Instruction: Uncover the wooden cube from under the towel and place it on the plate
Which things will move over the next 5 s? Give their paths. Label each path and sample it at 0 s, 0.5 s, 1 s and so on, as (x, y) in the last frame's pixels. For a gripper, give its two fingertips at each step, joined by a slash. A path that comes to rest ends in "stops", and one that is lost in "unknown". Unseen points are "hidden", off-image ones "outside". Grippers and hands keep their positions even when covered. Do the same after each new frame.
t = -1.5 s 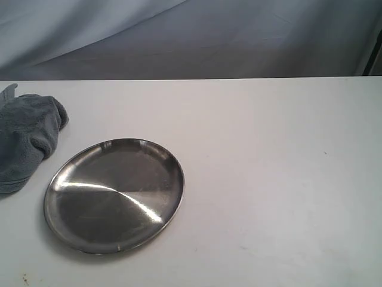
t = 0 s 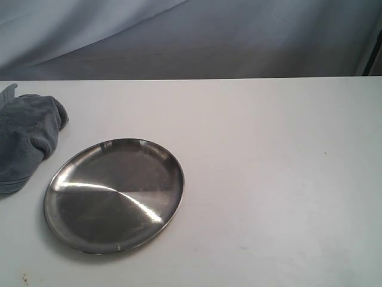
robot's left gripper: outside outside outside outside outside outside outside outside outside (22, 138)/(22, 138) (31, 69)/(31, 69)

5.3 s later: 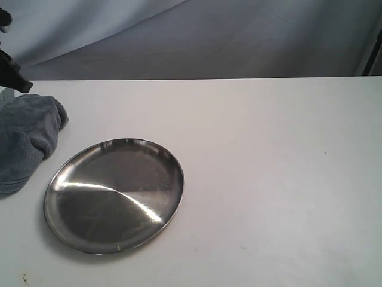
grey towel: (27, 139) (27, 139) (27, 139) (27, 139) (27, 139) (27, 138) (29, 140) (42, 143) (57, 146) (56, 138) (54, 124)
round steel plate: (114, 196) (114, 196) (114, 196) (114, 196) (114, 196) (114, 196) (114, 196) (122, 202) (133, 209) stops
robot's left gripper: (16, 70)/(16, 70) (30, 114)/(30, 114) (72, 69)/(72, 69) (33, 54)/(33, 55) outside/(8, 93) outside/(17, 111) (16, 117)/(17, 117) (86, 118)/(87, 119) (95, 113)/(95, 114) (73, 82)/(73, 83) (57, 63)/(58, 64)

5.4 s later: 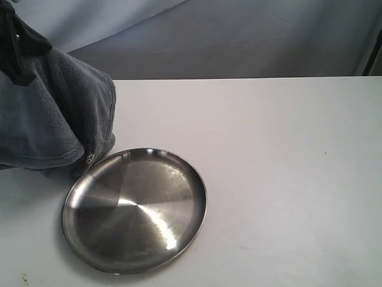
grey towel: (54, 112) (48, 94) (43, 75) (23, 133) (19, 197) (23, 202) (33, 223) (38, 228) (50, 229) (60, 230) (53, 237)
round steel plate: (135, 210) (135, 210) (135, 210) (135, 210) (135, 210) (135, 210) (135, 210) (137, 210) (156, 205) (181, 197) (181, 197)
robot's left gripper: (48, 46)/(49, 47) outside outside outside outside outside outside (23, 226)/(23, 227) (81, 216)/(82, 217) (79, 215)/(79, 216) (25, 239)/(25, 240)

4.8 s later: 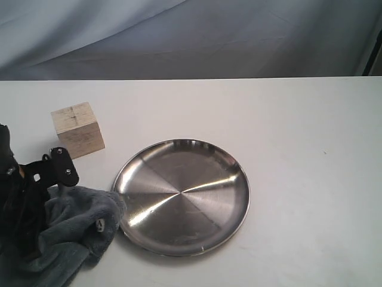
robot's left gripper: (43, 233)/(44, 234) (32, 226)/(35, 233) (39, 165)/(73, 203) (24, 86)/(66, 129) (49, 49)/(52, 52) (27, 73)/(27, 73) (78, 97)/(78, 97) (63, 84)/(84, 118) (66, 91)/(88, 125) (69, 93)/(93, 123) (62, 99)/(96, 117)

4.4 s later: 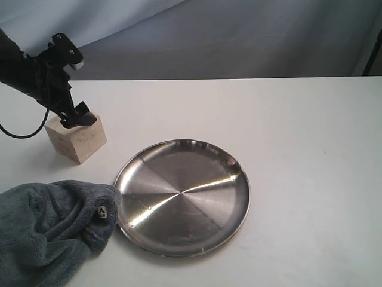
wooden cube: (76, 135) (76, 135) (75, 135) (75, 135) (73, 131) (91, 127) (139, 128) (165, 138) (175, 155) (182, 169) (179, 173)
robot's left gripper: (69, 93)/(93, 124) (61, 95)/(96, 114) (64, 110)/(98, 128) (68, 124)/(100, 141) (71, 125)/(97, 139) (66, 97)/(94, 112) (134, 97)/(158, 121) (169, 134)/(187, 163) (171, 145)/(188, 174) (184, 151)/(201, 183) (180, 158)/(195, 190)

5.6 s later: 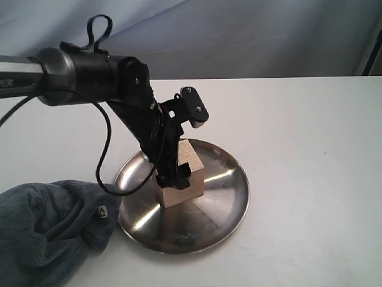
robot's left gripper: (172, 146)/(187, 189) (168, 46)/(199, 97) outside/(180, 14) outside outside outside outside outside outside outside outside

